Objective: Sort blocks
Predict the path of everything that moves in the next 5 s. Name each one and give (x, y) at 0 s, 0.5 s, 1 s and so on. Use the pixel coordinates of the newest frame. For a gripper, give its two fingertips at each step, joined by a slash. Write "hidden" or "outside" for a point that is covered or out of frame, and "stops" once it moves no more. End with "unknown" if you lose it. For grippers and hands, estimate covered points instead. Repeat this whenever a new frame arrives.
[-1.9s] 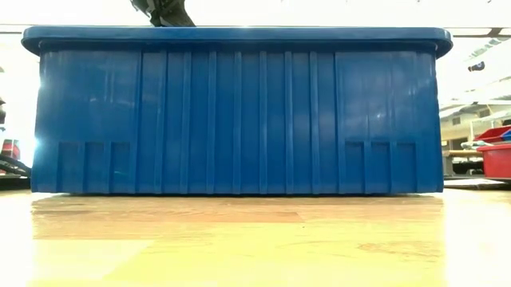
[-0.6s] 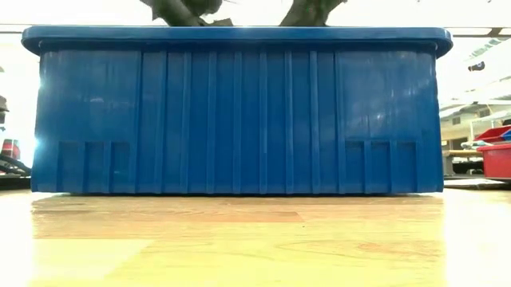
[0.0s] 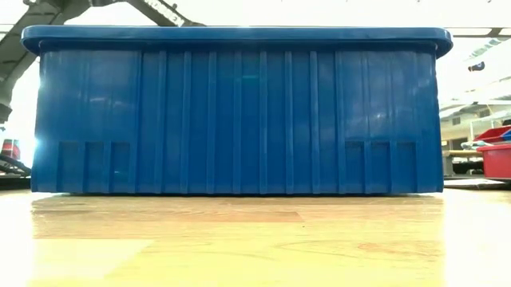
left gripper: (217, 153)/(252, 150) (225, 172)/(246, 171) (225, 154)/(246, 152) (232, 70)/(249, 69) outside outside outside outside outside outside outside

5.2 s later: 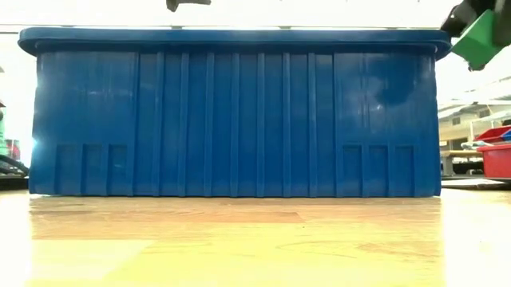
green block: (480, 40) (496, 105) (506, 165) (503, 185) (508, 188) stops
left gripper: outside outside outside outside outside outside (204, 62)/(232, 59) (209, 102)/(241, 99) (214, 154)/(249, 151) (218, 171)/(251, 169) (223, 173)/(249, 171)
right gripper: (468, 33)/(498, 43) (486, 97)/(505, 106) (504, 147)/(509, 155) outside outside outside (286, 51)/(308, 54) outside outside outside outside

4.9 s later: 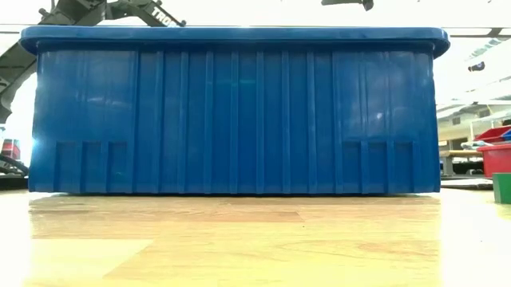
left gripper: (222, 172)/(251, 171) (224, 173)/(244, 172) (227, 135)/(248, 134) (233, 80)/(252, 78) outside outside outside outside outside outside outside

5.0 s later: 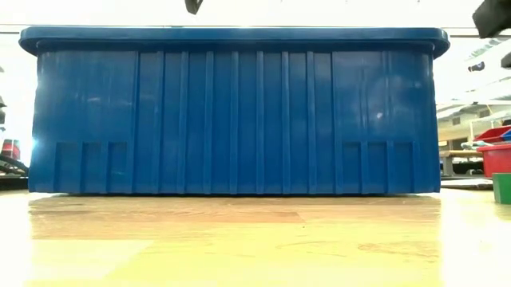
left gripper: outside outside outside (222, 76)/(251, 73) (217, 131)/(252, 128) (213, 166)/(247, 163) (213, 173)/(244, 170) (214, 174)/(242, 172) (214, 173)/(244, 171) (217, 172)/(248, 170) (221, 171)/(251, 169)

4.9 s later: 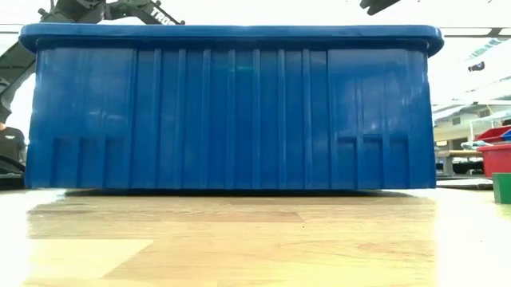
left gripper: (220, 171)/(251, 169) (222, 171)/(252, 169) (224, 171)/(254, 168) (225, 176)/(249, 174) (227, 161)/(254, 159) (222, 171)/(252, 168) (224, 175)/(246, 173) (222, 166)/(250, 164) (222, 175)/(251, 172) (223, 169)/(251, 166) (224, 171)/(250, 169)

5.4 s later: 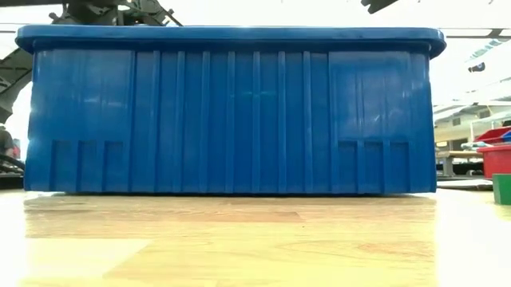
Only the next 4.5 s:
left gripper: (225, 175)/(249, 172) (212, 143)/(239, 140) (200, 111)/(229, 108) (200, 117)/(232, 114) (208, 149)/(240, 146) (214, 165)/(241, 163) (219, 150)/(240, 148) (231, 78)/(249, 77) outside outside

